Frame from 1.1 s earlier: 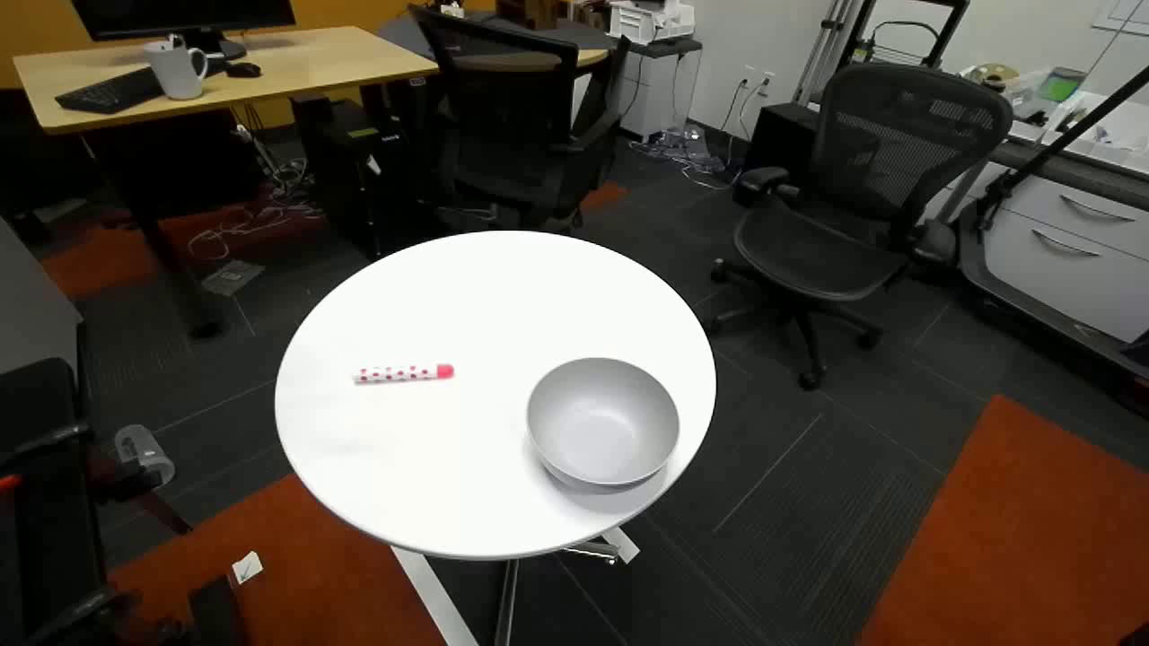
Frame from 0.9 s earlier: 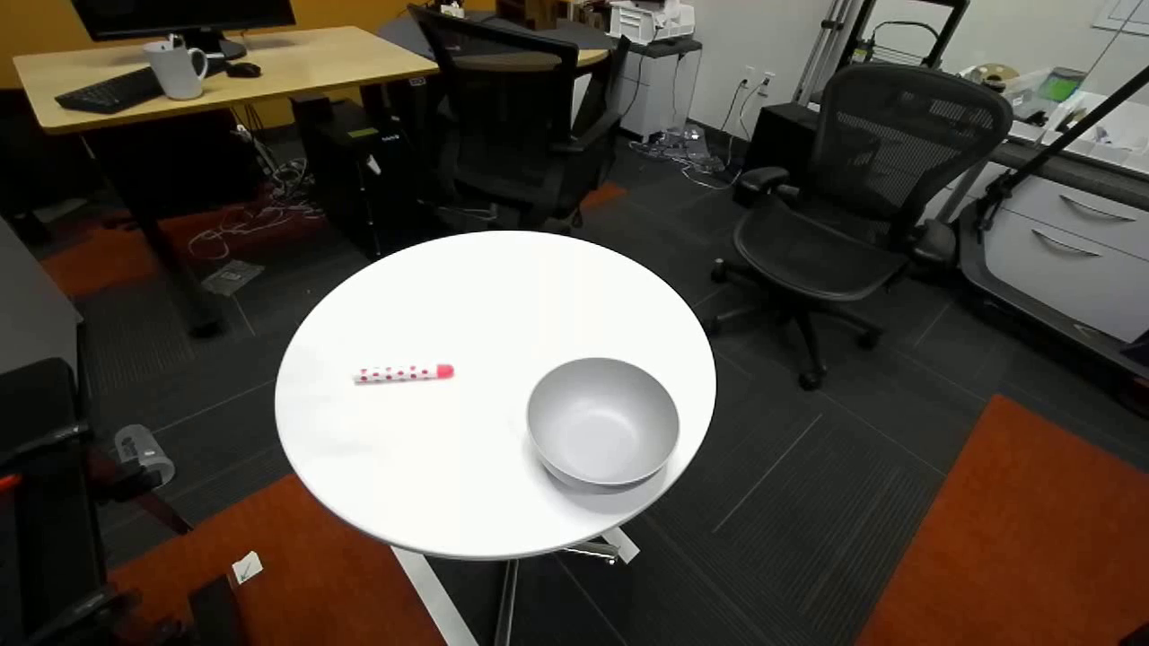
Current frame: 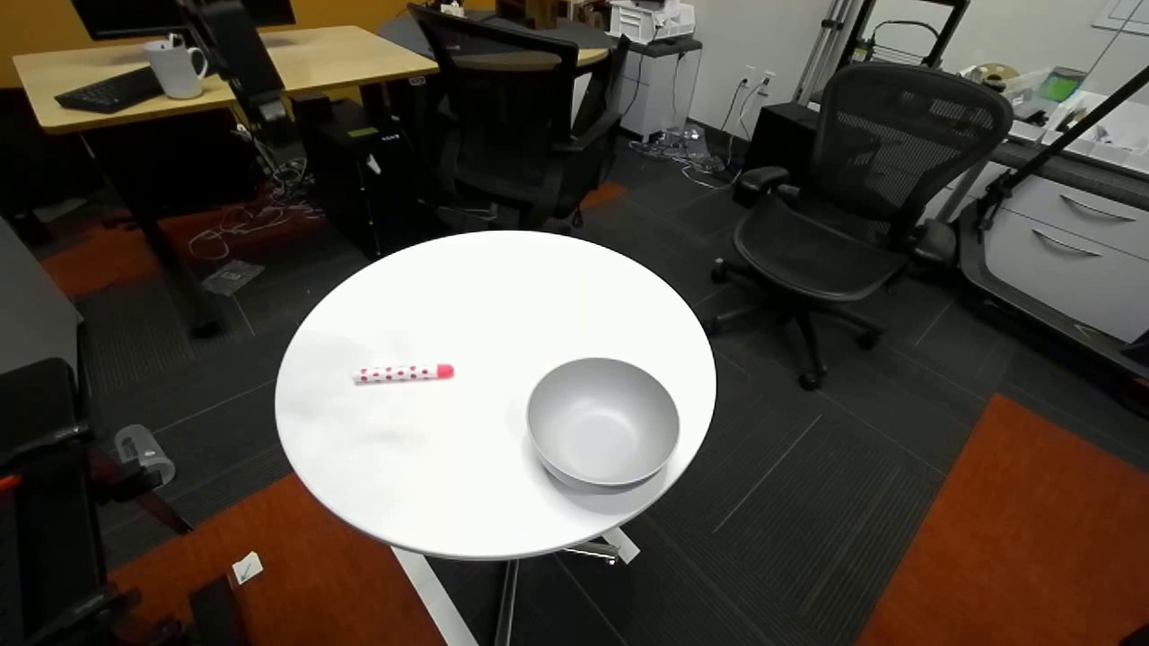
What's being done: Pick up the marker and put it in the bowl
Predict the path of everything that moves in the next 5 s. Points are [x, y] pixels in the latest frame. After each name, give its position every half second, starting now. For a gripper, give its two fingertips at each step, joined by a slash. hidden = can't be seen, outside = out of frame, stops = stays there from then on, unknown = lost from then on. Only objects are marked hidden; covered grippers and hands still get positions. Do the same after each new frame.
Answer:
pink polka dot marker: [404, 373] [404, 373] [404, 373] [404, 373] [404, 373] [404, 373] [407, 371] [428, 355] [486, 328] [539, 330] [571, 357]
gripper: [292, 140]/[265, 118] [340, 241]/[330, 204] [362, 317]/[364, 272] [385, 354]/[391, 307] [395, 369]/[406, 323] [399, 381]/[411, 336] [409, 378]/[414, 359] [432, 364]/[434, 354] [497, 332]/[498, 321] [547, 333]/[548, 321] [585, 364]/[587, 352]

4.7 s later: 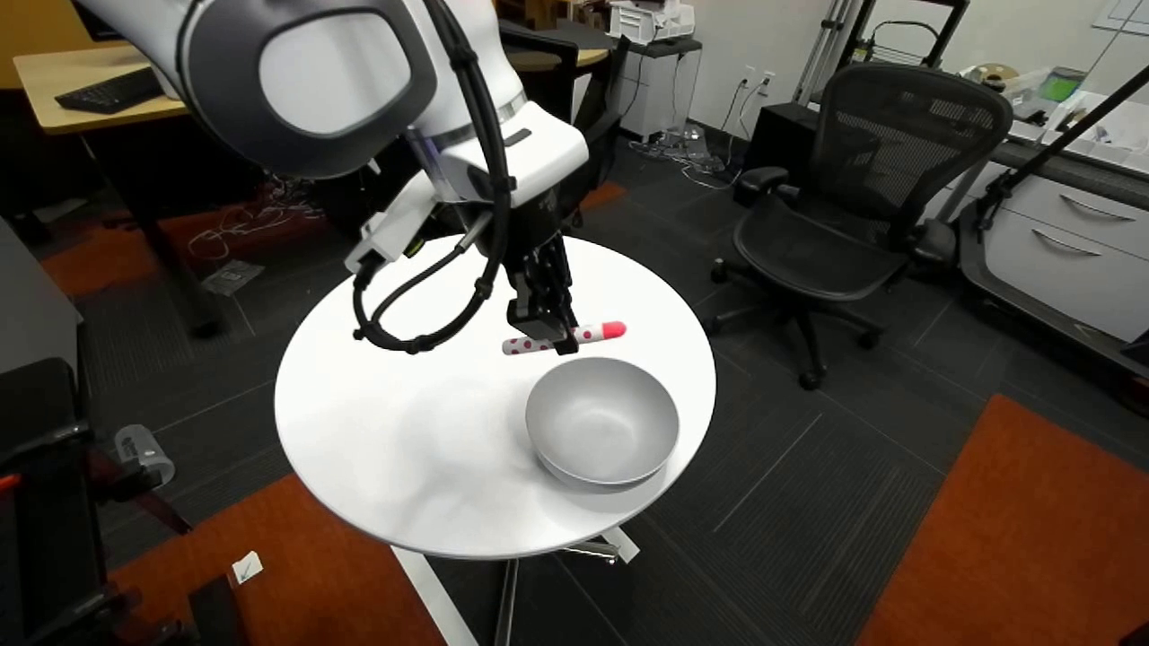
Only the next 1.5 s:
pink polka dot marker: [564, 339] [577, 373] [591, 407] [601, 434]
gripper: [570, 347]/[572, 334] [594, 377]/[596, 364] [617, 395]/[621, 374] [622, 406]/[632, 351]

